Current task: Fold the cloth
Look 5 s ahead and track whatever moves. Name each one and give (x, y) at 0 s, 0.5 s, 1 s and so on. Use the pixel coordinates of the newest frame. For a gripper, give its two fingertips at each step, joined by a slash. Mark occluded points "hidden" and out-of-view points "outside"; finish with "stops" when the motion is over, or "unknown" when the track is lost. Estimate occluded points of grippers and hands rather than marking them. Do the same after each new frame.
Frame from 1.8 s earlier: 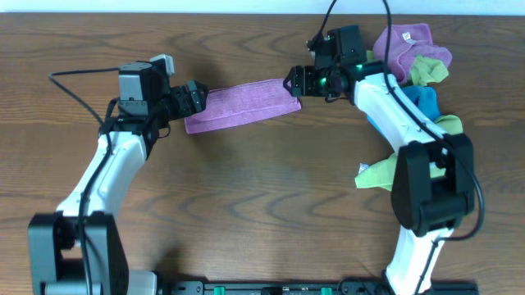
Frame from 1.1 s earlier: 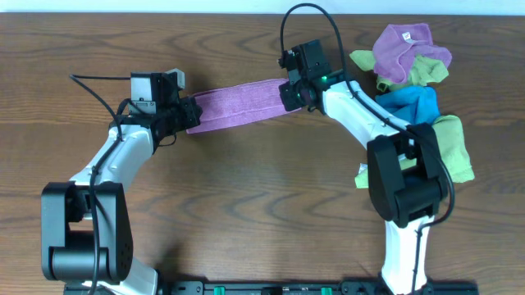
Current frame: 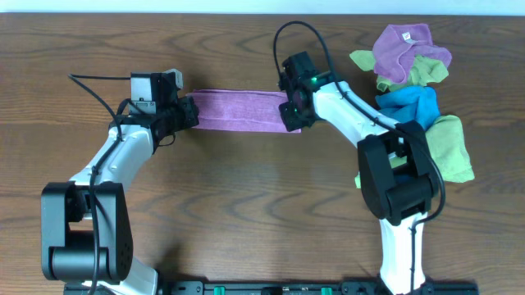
purple cloth: (244, 111) (243, 112) (243, 112) (243, 113) (243, 114) (243, 116) (242, 116) (244, 117) (250, 118) (255, 120) (257, 121)
robot's left gripper: (197, 109)/(197, 109) (191, 94)/(191, 94) (200, 112)/(200, 112) (200, 118)/(200, 118) (200, 120)/(200, 120) (200, 121)/(200, 121) (200, 121)/(200, 121) (200, 121)/(200, 121) (208, 122)/(209, 122) (237, 129)/(237, 129) (246, 129)/(246, 129)
robot's right gripper: (294, 122)/(294, 122) (292, 125)/(292, 125) (291, 111)/(291, 111) (308, 97)/(328, 95) (288, 127)/(310, 130) (284, 118)/(304, 122) (276, 114)/(289, 117) (281, 120)/(281, 120) (270, 110)/(270, 110) (263, 111)/(263, 111) (265, 114)/(265, 114)

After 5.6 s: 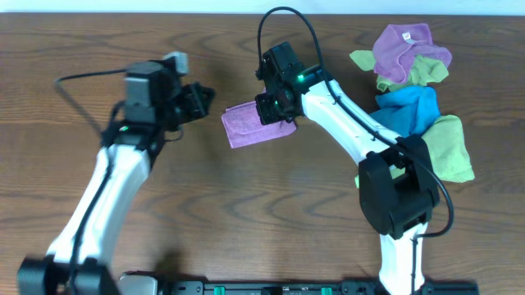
purple cloth: (258, 122) (241, 127) (230, 131) (226, 133) (225, 134) (226, 135) (227, 135) (227, 135) (227, 135) (227, 122) (225, 82)
robot's left gripper: (209, 91)/(210, 91) (167, 112)/(168, 111) (164, 117)/(165, 117) (167, 119)/(167, 119) (167, 119)/(167, 119) (167, 116)/(168, 116) (162, 121)/(163, 121) (180, 155)/(190, 152) (179, 163)/(199, 154) (197, 149)/(215, 137) (232, 122)/(233, 122)
robot's right gripper: (265, 114)/(265, 114) (243, 117)/(243, 117) (228, 128)/(228, 128) (227, 140)/(227, 140) (199, 168)/(213, 151) (191, 150)/(211, 127) (242, 109)/(267, 88) (341, 69)/(390, 53) (376, 175)/(429, 163) (371, 197)/(420, 189) (371, 204)/(419, 196)

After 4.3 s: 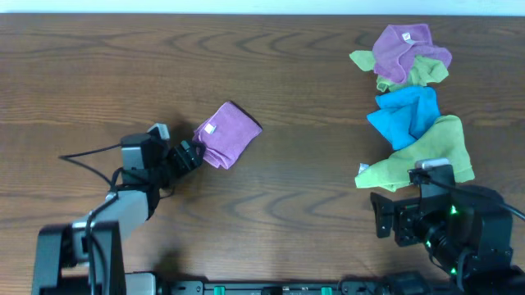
purple cloth: (227, 135) (226, 95) (224, 55) (122, 26) (117, 25) (127, 35) (129, 40) stops
robot's left gripper: (187, 157)/(205, 145) (222, 137)/(227, 133) (222, 58)/(223, 58) (101, 18)/(101, 18) (105, 22)/(105, 21) (116, 39)/(116, 33) (109, 59)/(102, 32) (76, 54)/(73, 22) (87, 39)/(117, 26) (140, 43)/(176, 43) (122, 47)/(165, 52)
robot's right gripper: (372, 196)/(421, 187) (371, 201)/(420, 193) (371, 205)/(420, 197) (371, 202)/(420, 197) (365, 193)/(411, 195) (357, 185)/(401, 190) (354, 185)/(397, 189) (350, 178)/(393, 180) (370, 161)/(418, 166) stops

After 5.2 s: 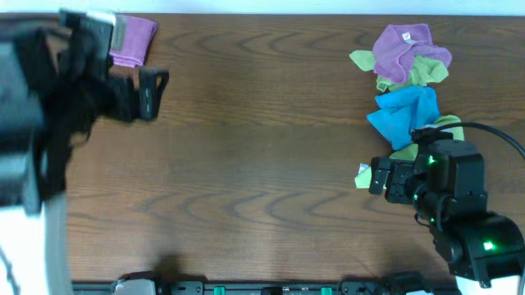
robot's left gripper: (111, 63)/(164, 79) (91, 139)/(149, 146) (120, 166)/(165, 168) (116, 175)/(159, 169) (121, 172)/(161, 165) (116, 172)/(158, 165) stops
robot's right gripper: (373, 161)/(422, 166) (374, 161)/(422, 166) (374, 161)/(423, 166) (374, 161)/(423, 166) (374, 161)/(423, 166) (374, 161)/(423, 166) (374, 161)/(423, 166) (386, 161)/(438, 163) (372, 191)/(419, 186) (366, 198)/(411, 192) (359, 207)/(401, 200)

